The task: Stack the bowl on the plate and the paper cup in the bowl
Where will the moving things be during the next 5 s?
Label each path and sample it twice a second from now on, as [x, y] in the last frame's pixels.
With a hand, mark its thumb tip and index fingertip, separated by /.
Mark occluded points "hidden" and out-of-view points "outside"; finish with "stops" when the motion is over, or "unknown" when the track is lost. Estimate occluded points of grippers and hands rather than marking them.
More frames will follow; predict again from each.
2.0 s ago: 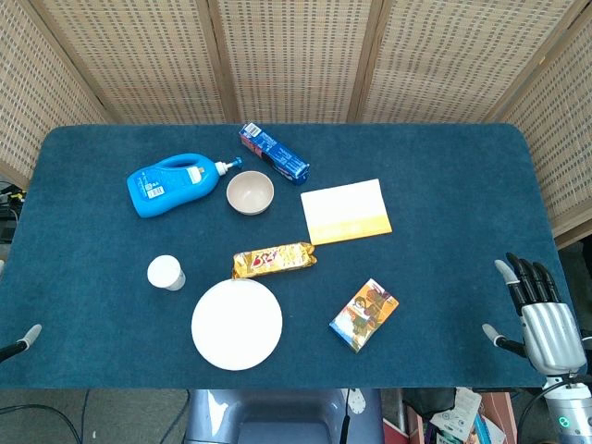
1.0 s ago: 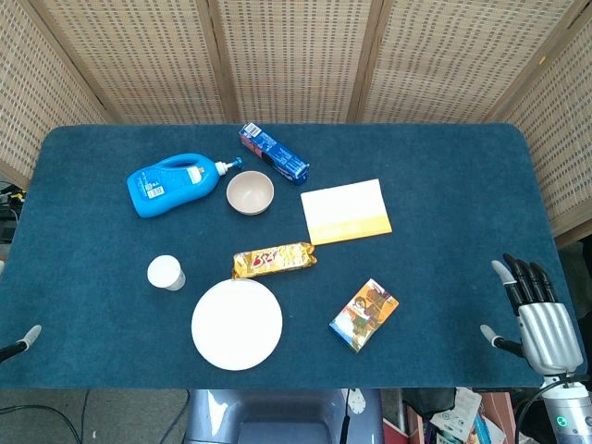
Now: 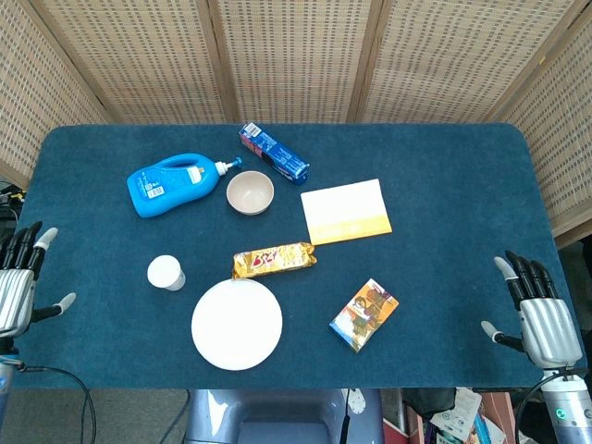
beige bowl: [250, 192] [250, 192] [250, 192] [250, 192] [250, 192] [250, 192] [250, 191] [248, 188] [244, 194] [219, 229] [216, 279]
left robot hand: [74, 294]/[56, 229] [117, 242]/[117, 196] [155, 212]/[160, 177] [203, 211]/[212, 182] [226, 215]/[236, 190] [237, 215]/[245, 195] [239, 212]/[245, 196] [237, 209]/[242, 195] [232, 217]/[236, 203] [202, 255]/[207, 241] [196, 302]/[203, 289]
right robot hand: [483, 322]/[496, 258] [488, 318]/[504, 254] [501, 315]/[522, 252] [510, 312]/[535, 249] [518, 309]/[546, 247] [523, 309]/[554, 247] [525, 309]/[557, 246] [522, 310]/[554, 247] [519, 311]/[551, 247] stops

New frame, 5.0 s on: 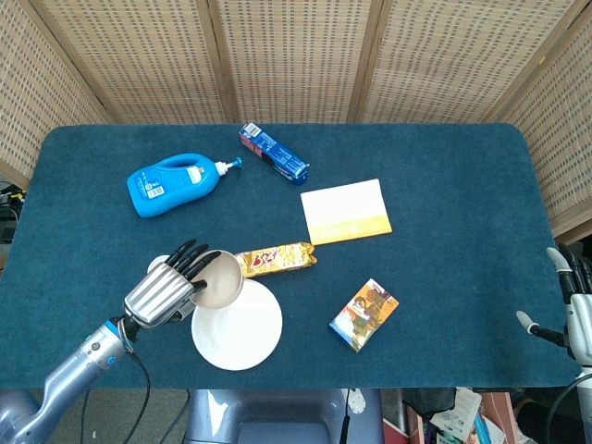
beige bowl: [216, 279] [238, 309] [229, 318] stops
left robot hand: [196, 302]/[203, 289] [218, 327]/[227, 315] [212, 334]/[220, 323] [212, 334]/[221, 323] [208, 336]/[221, 319] [181, 322]/[199, 295] [139, 295]/[152, 266] [131, 296]/[142, 270] [141, 295]/[151, 273] [153, 293]/[160, 275] [158, 283]/[162, 273]

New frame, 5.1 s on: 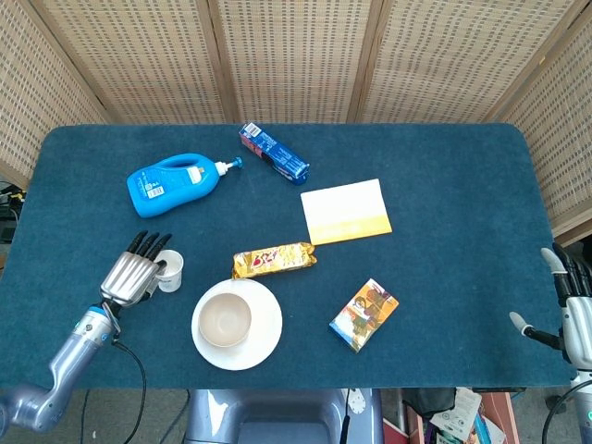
white paper cup: [167, 270] [169, 269] [182, 276] [201, 288] [221, 297] [227, 308] [231, 311] [230, 314] [225, 317] stops
left robot hand: [158, 280]/[162, 272] [160, 277]/[163, 268] [171, 283]/[175, 275] [188, 297]/[193, 290] [208, 307]/[212, 300] [214, 317]/[219, 311] [216, 321]/[221, 314] [214, 327]/[224, 316] [205, 335]/[227, 310] [193, 322]/[211, 288] [147, 320]/[156, 269]
right robot hand: [511, 313]/[542, 249] [512, 313]/[544, 249] [514, 312]/[548, 248] [517, 312]/[553, 248] [519, 311]/[557, 247] [521, 310]/[559, 247] [520, 310]/[559, 246] [522, 309]/[561, 246] [521, 308]/[562, 245] [518, 310]/[555, 247] [509, 316]/[536, 252]

